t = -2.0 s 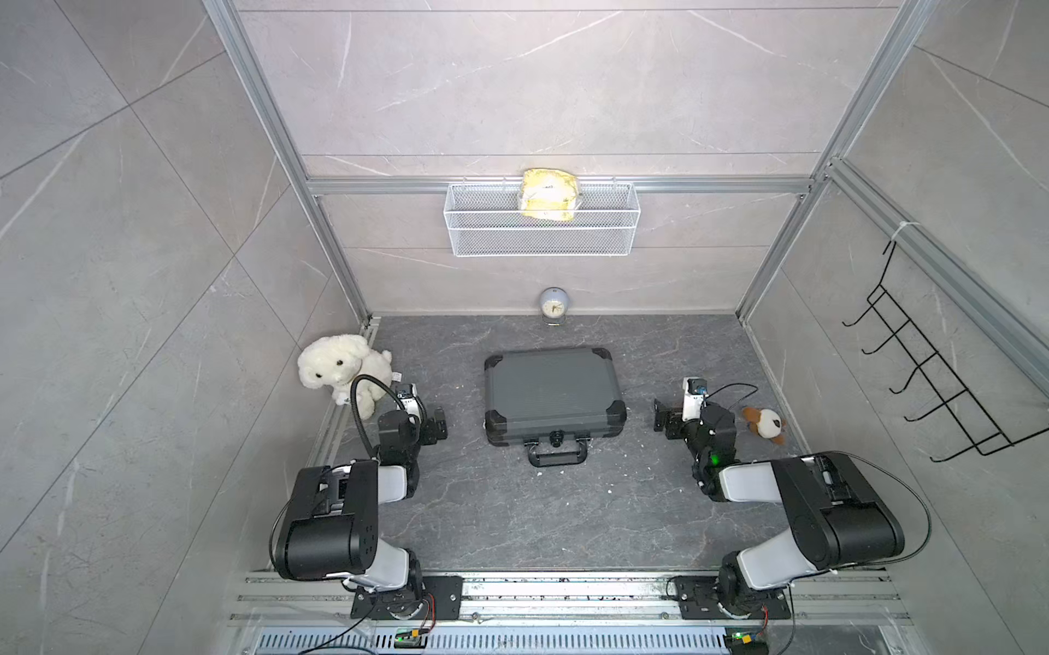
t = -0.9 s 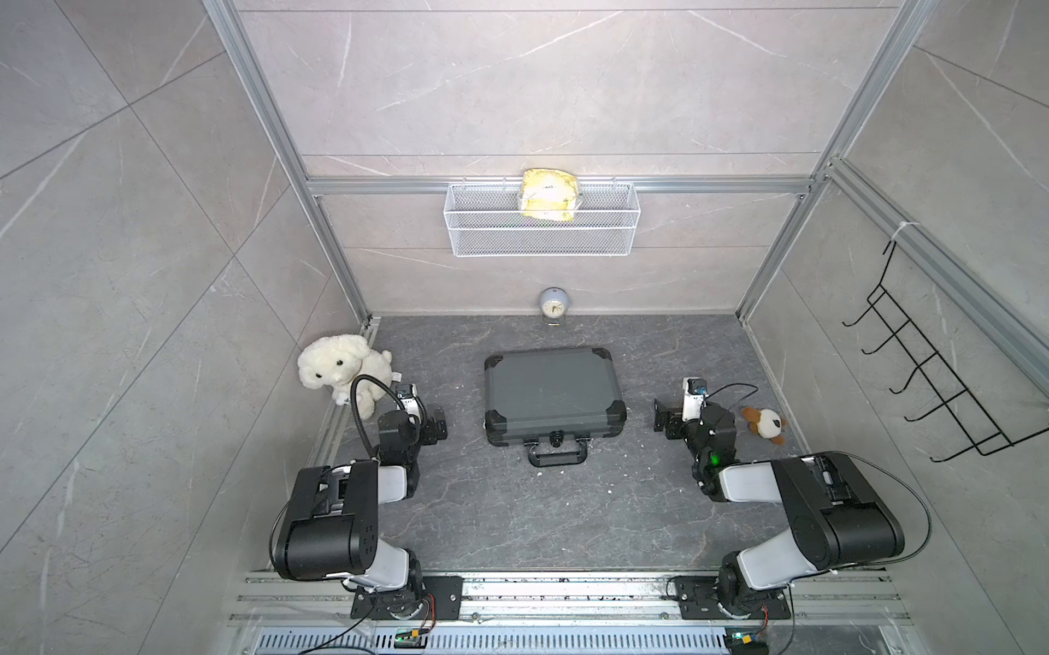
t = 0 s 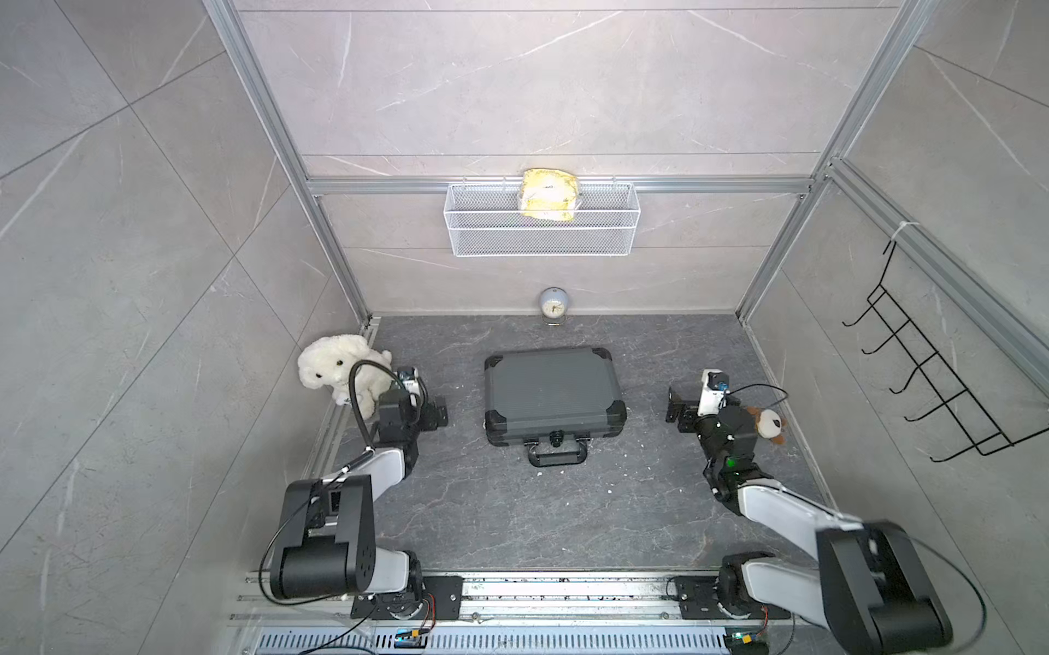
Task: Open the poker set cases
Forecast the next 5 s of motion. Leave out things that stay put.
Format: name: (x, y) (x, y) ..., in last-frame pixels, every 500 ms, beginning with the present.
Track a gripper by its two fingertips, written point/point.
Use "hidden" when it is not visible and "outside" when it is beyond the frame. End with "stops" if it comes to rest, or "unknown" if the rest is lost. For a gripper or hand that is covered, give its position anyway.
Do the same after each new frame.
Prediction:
robot's left gripper: (403, 401)/(442, 398) (404, 384)/(446, 368) (469, 428)/(496, 413) (489, 425)/(516, 414) (506, 428)/(535, 420) stops
robot's right gripper: (670, 389)/(713, 390) (701, 386)/(739, 408) (604, 452)/(636, 462) (573, 429)/(601, 437) (595, 401)/(619, 414) (589, 427)/(610, 437) (581, 423)/(595, 431) (579, 436)/(589, 448) (579, 444)/(587, 454) (573, 432)/(581, 439) (575, 432)/(581, 440)

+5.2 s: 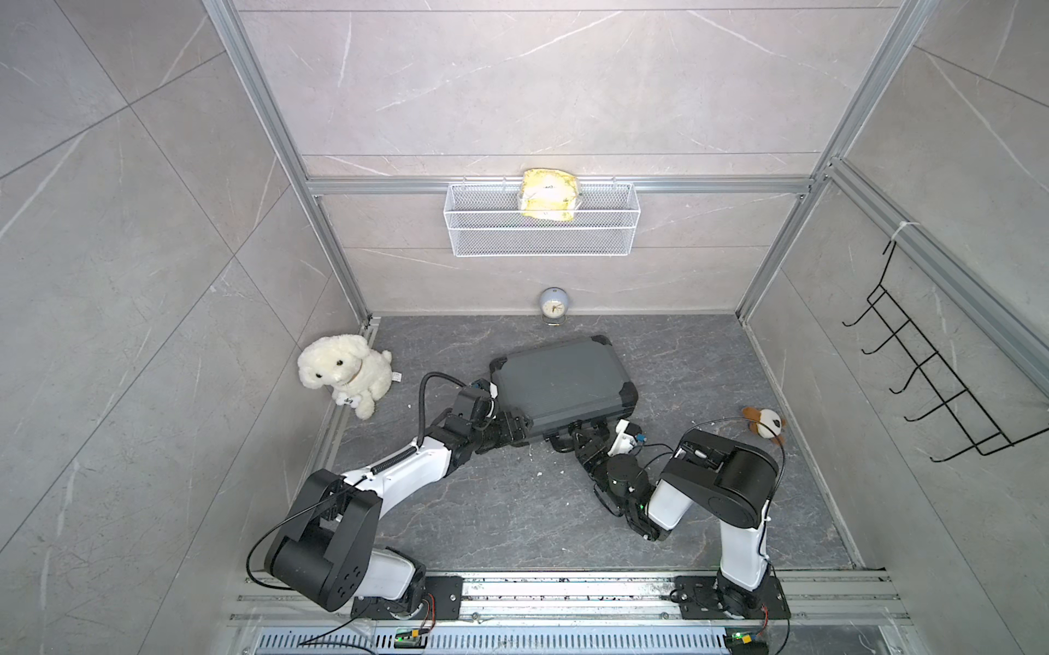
dark grey poker case: (562, 390) (562, 389) (562, 387) (560, 383) (558, 379) (556, 375) (553, 370) (546, 362) (531, 351) (516, 349) (526, 363)
robot's left gripper: (503, 433)/(531, 421) (502, 432)/(530, 421) (460, 403)/(486, 383) (473, 366)/(494, 346) (487, 357)/(505, 340) (490, 354)/(508, 338) (519, 356)/(537, 342) (511, 357)/(531, 344) (487, 360)/(504, 341) (485, 357)/(501, 340) (522, 351)/(542, 339)
robot's right gripper: (575, 431)/(580, 438) (576, 432)/(579, 438) (577, 428)/(581, 434) (576, 422)/(582, 428) (571, 405)/(577, 412) (568, 393)/(574, 400) (587, 373)/(593, 381) (579, 352)/(587, 360) (554, 325)/(560, 332) (547, 320)/(553, 326) (565, 331)/(572, 336)

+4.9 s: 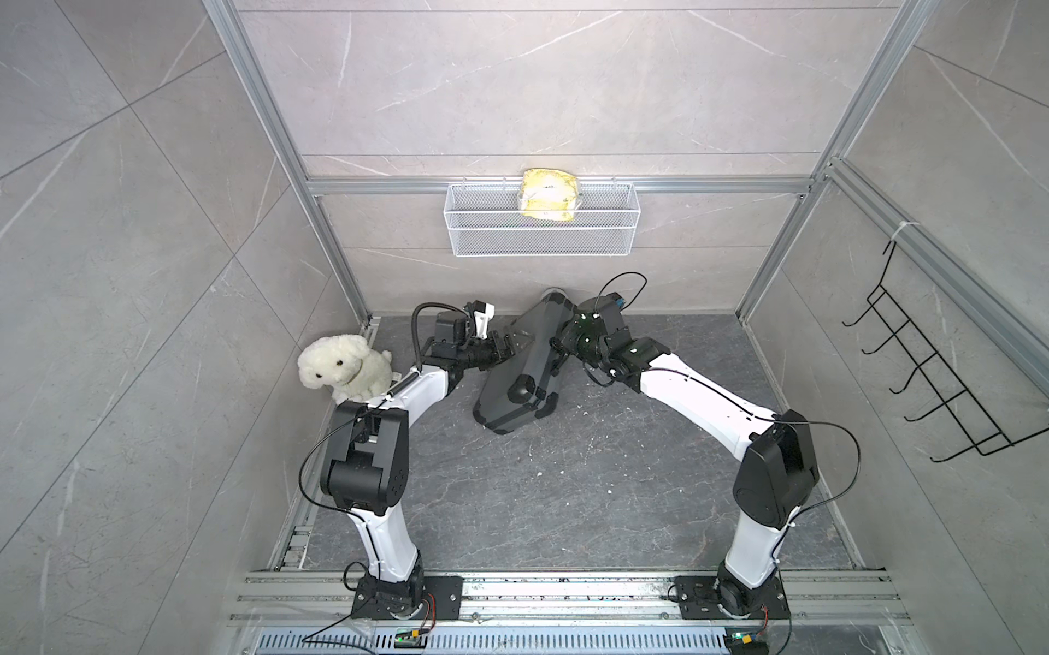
dark grey poker case: (526, 362) (525, 369) (510, 376) (502, 378) stops
robot's left gripper: (516, 352)/(536, 339) (515, 359)/(534, 345) (486, 364)/(502, 347) (477, 364)/(493, 348) stops
robot's right gripper: (563, 330)/(569, 335) (560, 331)/(567, 336) (523, 333)/(529, 337) (516, 335)/(521, 339) (493, 355)/(512, 361) (507, 359)/(537, 367) (532, 344)/(554, 348) (509, 352)/(535, 362) (473, 327)/(500, 336) (490, 341)/(518, 348) (506, 339)/(523, 346)

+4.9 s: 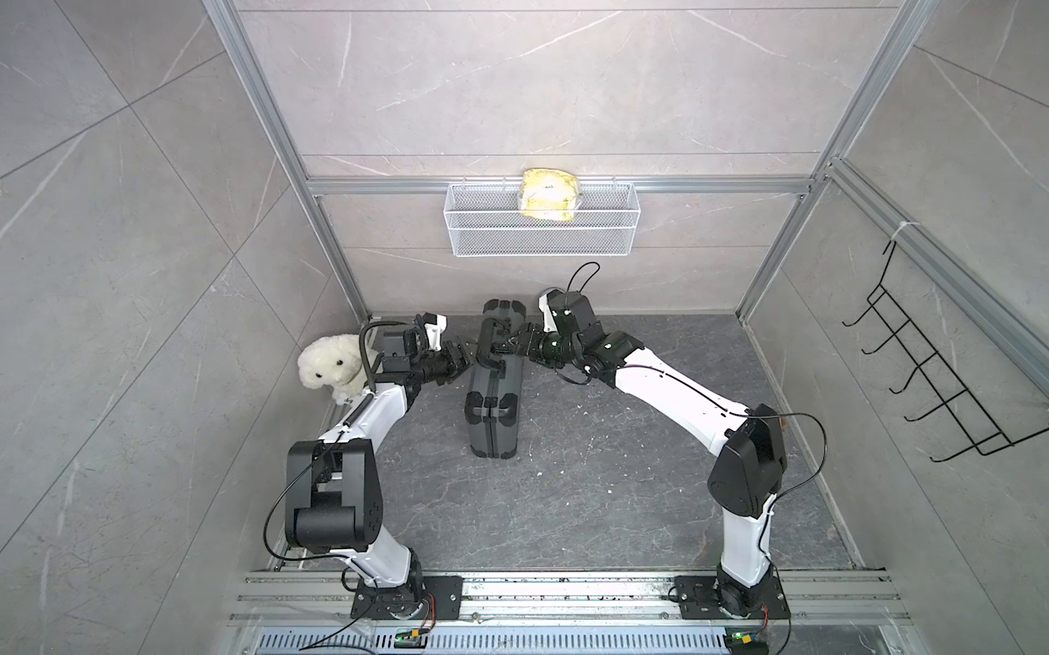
robot's right gripper: (507, 340)/(526, 348) (500, 337)/(518, 345) (503, 338)/(513, 343) (505, 336)/(510, 340) (507, 336)/(509, 338) (477, 300)/(480, 303) (558, 356)/(585, 372) (547, 350)/(565, 364) (495, 312)/(510, 321) (483, 332)/(502, 341) (479, 334)/(501, 345)

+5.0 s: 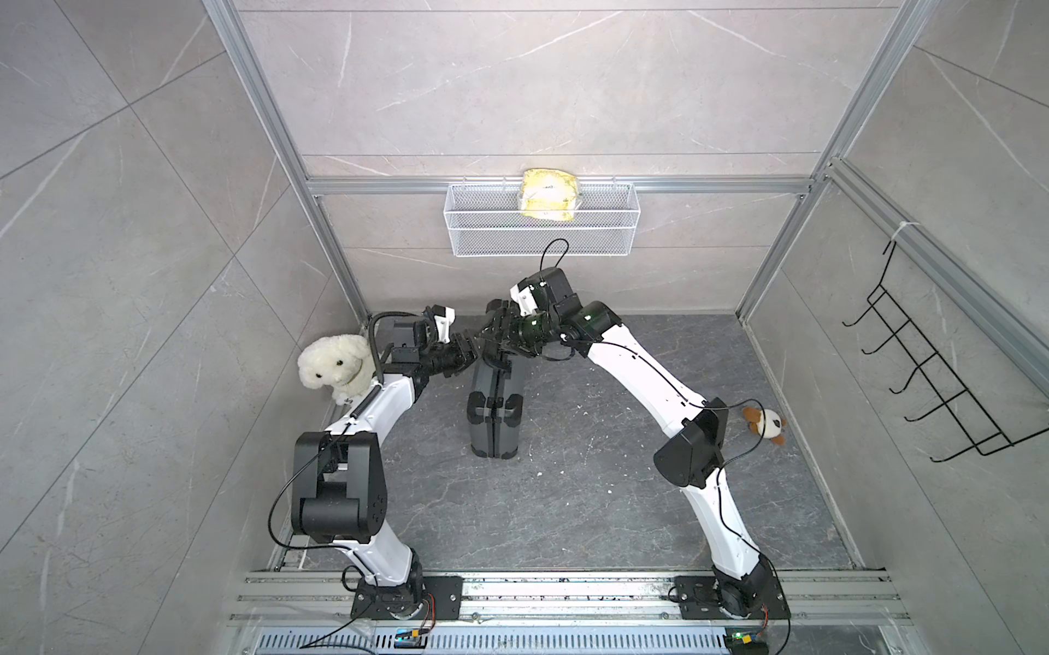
dark grey poker case: (500, 378) (498, 378) (498, 378) (503, 378) (515, 378) (531, 384) (537, 386) (538, 387) (535, 386) (535, 386) (547, 394)
robot's left gripper: (481, 355)/(495, 343) (474, 367)/(491, 352) (477, 378)/(498, 360) (482, 378)/(508, 359) (489, 373)/(516, 356) (484, 376)/(511, 359) (484, 389)/(511, 372) (487, 398)/(512, 381) (478, 422)/(503, 400) (465, 415)/(489, 391) (468, 415)/(491, 392)
robot's right gripper: (479, 334)/(501, 345) (473, 327)/(491, 340) (471, 323)/(493, 339) (477, 323)/(497, 339) (506, 333)/(514, 342) (547, 345)/(553, 352) (561, 349)/(572, 365) (572, 357)/(582, 374) (553, 348)/(564, 361) (553, 360)/(568, 371) (581, 382)/(589, 388)

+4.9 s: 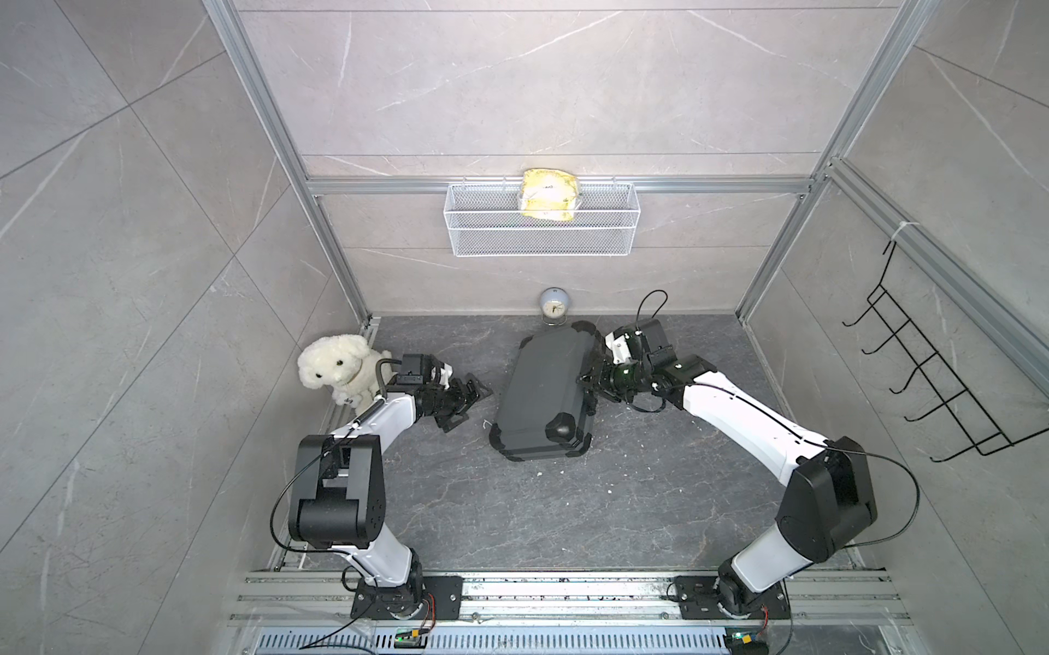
dark grey poker case: (546, 391) (553, 405) (556, 411) (556, 411) (556, 411) (556, 411) (554, 409) (552, 406) (551, 404) (530, 422) (521, 429)
robot's left gripper: (468, 415)/(491, 392) (469, 414)/(491, 391) (468, 419)/(493, 398) (487, 464)/(517, 441) (509, 461)/(538, 439) (510, 458)/(537, 432) (500, 446)/(523, 418) (496, 441)/(519, 414) (473, 404)/(493, 376) (447, 418)/(474, 390) (443, 480)/(467, 445)
robot's right gripper: (577, 381)/(587, 386) (599, 423)/(607, 428) (597, 430)/(619, 442) (604, 378)/(638, 390) (574, 334)/(601, 345) (574, 342)/(597, 350) (575, 344)/(601, 349) (577, 354)/(600, 360) (581, 358)/(605, 361) (555, 383)/(578, 384) (556, 385)/(578, 388)

